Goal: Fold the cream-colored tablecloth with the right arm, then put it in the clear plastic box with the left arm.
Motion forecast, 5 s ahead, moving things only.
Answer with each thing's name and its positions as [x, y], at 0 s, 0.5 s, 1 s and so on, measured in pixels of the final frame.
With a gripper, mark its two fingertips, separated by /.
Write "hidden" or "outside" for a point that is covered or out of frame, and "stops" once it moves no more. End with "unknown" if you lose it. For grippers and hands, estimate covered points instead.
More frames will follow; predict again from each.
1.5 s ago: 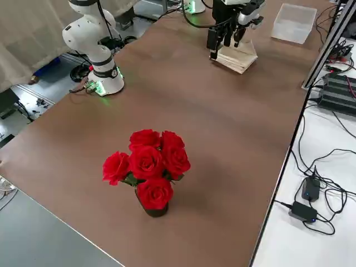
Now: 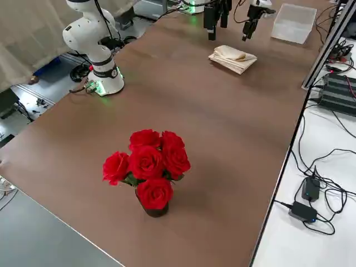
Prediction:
cream-colored tablecloth: [233, 59] [233, 59] [233, 59] [233, 59] [233, 59] [233, 59] [233, 59] [230, 60] [238, 51] [247, 42] [255, 30]
robot's left gripper: [244, 38]/[249, 36] [252, 26]/[255, 27] [243, 42]/[247, 42] [245, 45]/[248, 46] [243, 50]/[246, 51] [240, 52]/[243, 53] [237, 53]/[239, 54] [235, 55]/[235, 56] [240, 52]/[241, 52] [250, 35]/[251, 35] [261, 10]/[262, 11]
robot's right gripper: [212, 39]/[223, 27] [207, 36]/[218, 25] [206, 37]/[217, 25] [205, 36]/[216, 25] [205, 35]/[216, 23] [205, 34]/[216, 23] [205, 34]/[216, 23] [205, 34]/[216, 23] stops

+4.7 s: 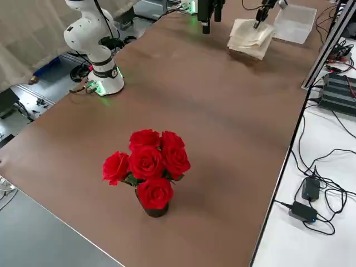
cream-colored tablecloth: [250, 38] [259, 25] [267, 12] [275, 2] [280, 4] [285, 7] [288, 12] [291, 17] [294, 22] stops
robot's left gripper: [255, 25]/[256, 26] [266, 1]/[266, 2] outside outside outside outside [300, 4]/[302, 4] [299, 5]/[304, 5] outside outside outside

